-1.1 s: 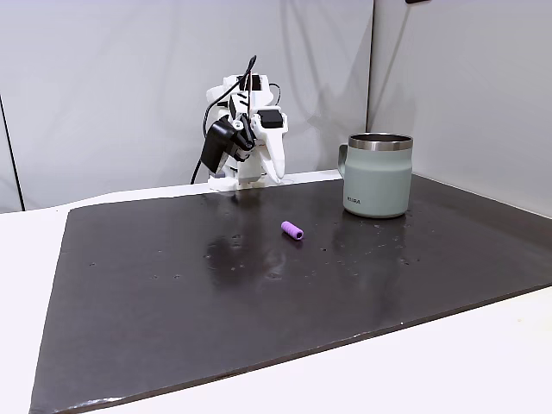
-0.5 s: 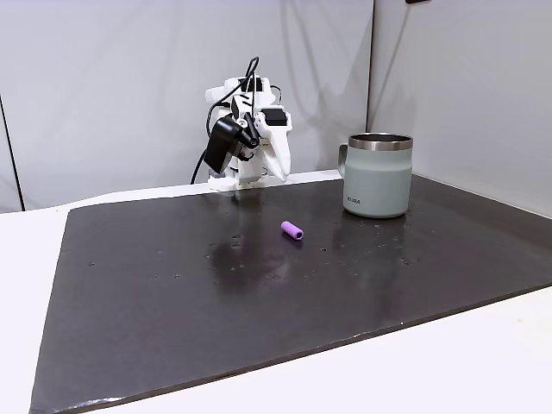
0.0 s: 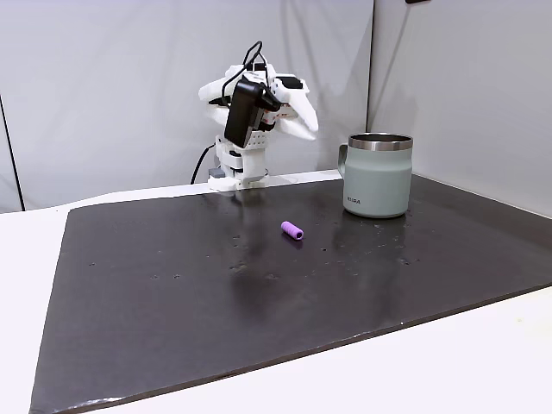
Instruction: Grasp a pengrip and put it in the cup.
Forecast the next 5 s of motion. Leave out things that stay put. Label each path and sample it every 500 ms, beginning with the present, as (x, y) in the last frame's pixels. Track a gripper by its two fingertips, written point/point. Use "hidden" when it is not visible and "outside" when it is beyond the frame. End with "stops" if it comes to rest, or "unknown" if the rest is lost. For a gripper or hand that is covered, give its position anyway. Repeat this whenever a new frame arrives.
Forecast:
purple pen grip: (292, 230) (292, 230) (292, 230) (292, 230) hidden hidden hidden (290, 158) (312, 108) (352, 84) (374, 105)
white robot gripper: (313, 139)/(317, 130) (305, 156)/(310, 149) (297, 173)/(304, 168) (289, 191)/(298, 187) (288, 205)/(298, 202) (287, 219)/(299, 217) (286, 233)/(299, 232) (284, 180)/(298, 180) (306, 112)/(319, 107) (347, 90)/(359, 84) (368, 110)/(381, 106)

